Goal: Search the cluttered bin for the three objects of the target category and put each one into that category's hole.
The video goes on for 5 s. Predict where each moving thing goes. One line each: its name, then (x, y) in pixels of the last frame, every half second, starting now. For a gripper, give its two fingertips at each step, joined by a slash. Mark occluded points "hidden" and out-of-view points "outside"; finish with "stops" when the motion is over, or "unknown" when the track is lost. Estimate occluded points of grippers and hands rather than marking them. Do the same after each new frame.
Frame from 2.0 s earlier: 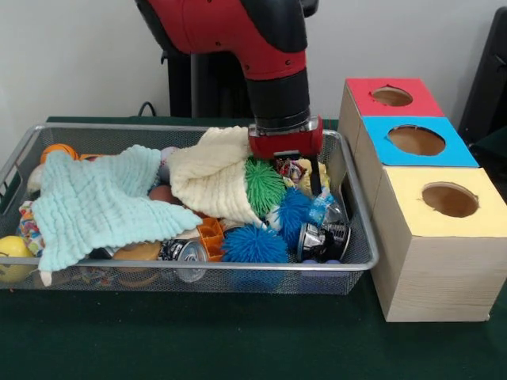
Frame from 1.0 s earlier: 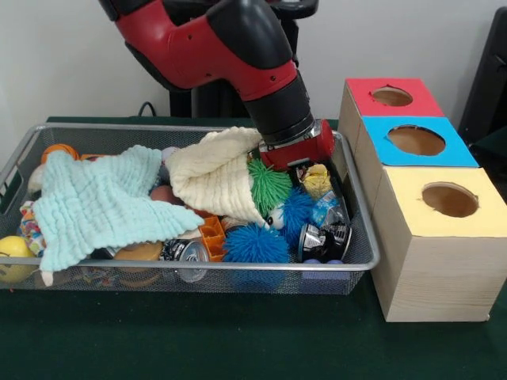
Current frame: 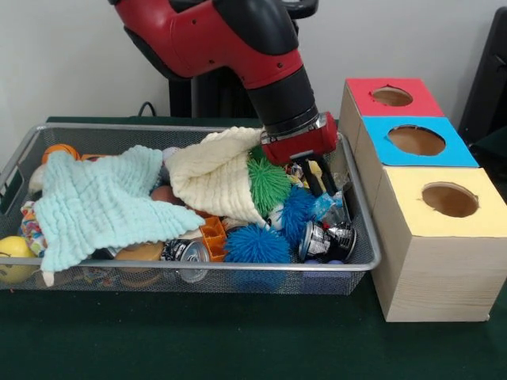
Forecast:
crushed clear plastic bottle with blue label: (331, 203) (329, 184) (326, 152) (333, 133) (336, 116) (349, 103) (368, 94) (381, 105) (412, 114) (420, 116) (421, 115)
crushed black soda can: (327, 241) (326, 240) (317, 241) stops
gripper: (323, 196)/(322, 196) (325, 172)/(323, 172) (324, 137)/(322, 138) (328, 121)/(326, 122) (330, 104)/(328, 104) (346, 89)/(344, 89) (362, 82)/(360, 83) (377, 95)/(375, 95) (407, 103)/(406, 103) (416, 104)/(415, 104) (417, 102)/(415, 103)

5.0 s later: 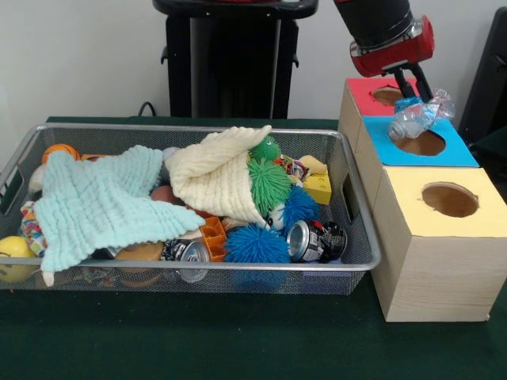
crushed clear plastic bottle with blue label: (421, 115) (431, 108) (432, 104) (422, 106) (415, 108) (412, 109) (407, 115) (403, 113) (400, 103) (389, 105) (365, 120)
gripper: (417, 102)/(415, 103) (427, 96)/(425, 97) (426, 91)/(425, 92) (419, 93)/(417, 94) (412, 94)/(411, 95) (410, 96)/(408, 97) (405, 102)/(403, 102) (400, 101)/(398, 102) (399, 86)/(397, 87) (392, 84)/(390, 84) (361, 111)/(359, 111)

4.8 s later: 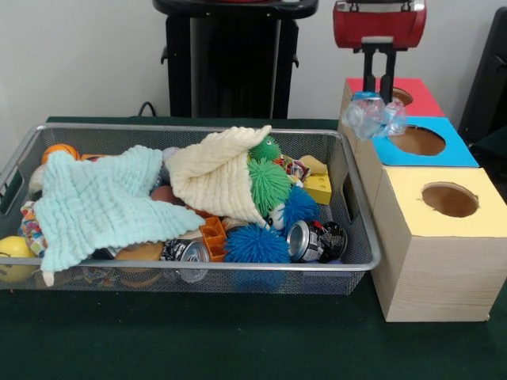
crushed clear plastic bottle with blue label: (374, 116) (353, 125) (359, 104) (370, 97) (390, 95) (404, 95) (408, 90) (419, 77) (443, 62) (475, 59) (469, 76)
gripper: (372, 102)/(371, 102) (353, 111)/(351, 111) (357, 89)/(355, 89) (368, 81)/(366, 81) (388, 81)/(386, 81) (407, 81)/(405, 81) (406, 76)/(405, 76) (407, 68)/(406, 68) (439, 47)/(437, 47) (477, 41)/(476, 41) (462, 67)/(461, 68)

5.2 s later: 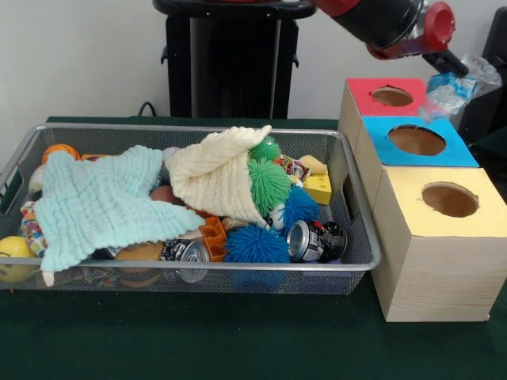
crushed clear plastic bottle with blue label: (459, 86) (428, 98) (431, 95) (436, 89) (438, 86) (444, 84) (442, 79) (445, 82) (450, 84) stops
gripper: (455, 74)/(454, 74) (424, 89)/(423, 89) (423, 87)/(421, 87) (429, 79)/(428, 79) (430, 75)/(430, 75) (435, 74)/(434, 74) (435, 69)/(434, 69) (435, 70)/(435, 70) (441, 71)/(440, 72) stops

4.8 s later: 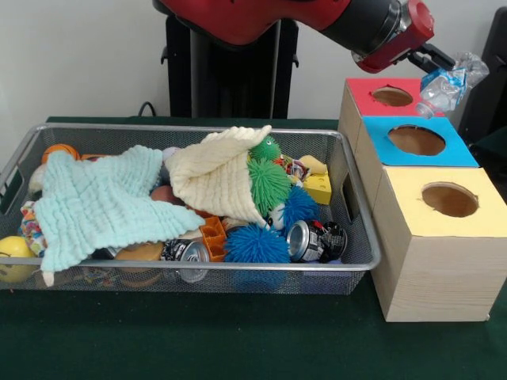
crushed clear plastic bottle with blue label: (451, 85) (451, 85) (450, 95) (449, 105) (445, 111) (438, 113) (433, 110) (433, 109) (434, 127) hidden hidden
gripper: (442, 72)/(441, 73) (441, 73)/(441, 73) (442, 79)/(441, 79) (440, 93)/(440, 93) (438, 99)/(437, 99) (429, 102)/(428, 102) (424, 96)/(424, 97) (424, 96)/(424, 97) (435, 90)/(411, 103) (434, 89)/(410, 103) (422, 89)/(398, 103)

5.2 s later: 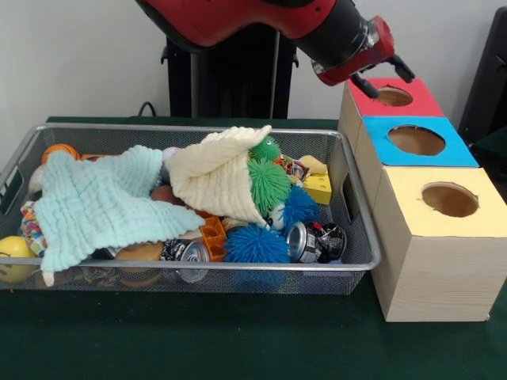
gripper: (408, 86)/(383, 99) (363, 83)/(337, 94) (328, 104)/(299, 111) (293, 116)/(265, 118) (244, 111)/(213, 106) (136, 108)/(98, 97) (35, 118)/outside (52, 141)/(14, 133) (128, 155)/(96, 154) (167, 160)/(138, 160) (179, 164)/(150, 165)

